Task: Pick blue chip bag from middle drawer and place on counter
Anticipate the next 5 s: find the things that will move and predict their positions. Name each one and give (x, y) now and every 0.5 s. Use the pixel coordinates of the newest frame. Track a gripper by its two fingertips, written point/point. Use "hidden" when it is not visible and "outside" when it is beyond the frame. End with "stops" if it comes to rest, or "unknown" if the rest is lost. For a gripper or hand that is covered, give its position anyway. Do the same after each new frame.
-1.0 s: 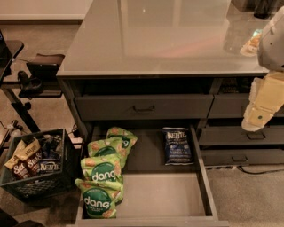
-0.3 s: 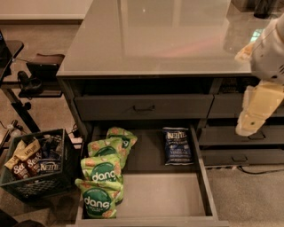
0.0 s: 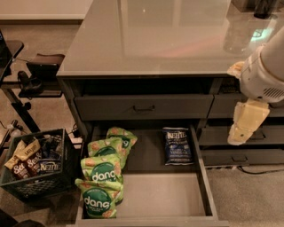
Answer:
robot gripper: (233, 142)/(229, 71) (217, 147)/(215, 86) (214, 150)/(212, 90) (206, 157)/(206, 106) (201, 161)/(202, 116) (195, 162)/(197, 122) (189, 163)/(192, 123) (182, 160)/(184, 122) (176, 158)/(179, 121) (174, 158)/(178, 124) (173, 158)/(177, 127)

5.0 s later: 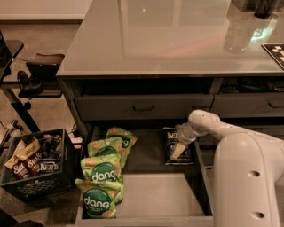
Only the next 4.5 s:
blue chip bag: (178, 146) (178, 146) (178, 145) (177, 144) (176, 144) (179, 148) (181, 152) (182, 156) (181, 162) (180, 160)
robot gripper: (173, 158)/(177, 127) (173, 159)/(176, 129) (173, 158)/(175, 132) (172, 156)/(174, 136) (172, 153)/(173, 138) (175, 158)/(177, 141) (178, 162)/(181, 144) (180, 167)/(183, 147) (179, 175)/(181, 153) (178, 174)/(180, 151)

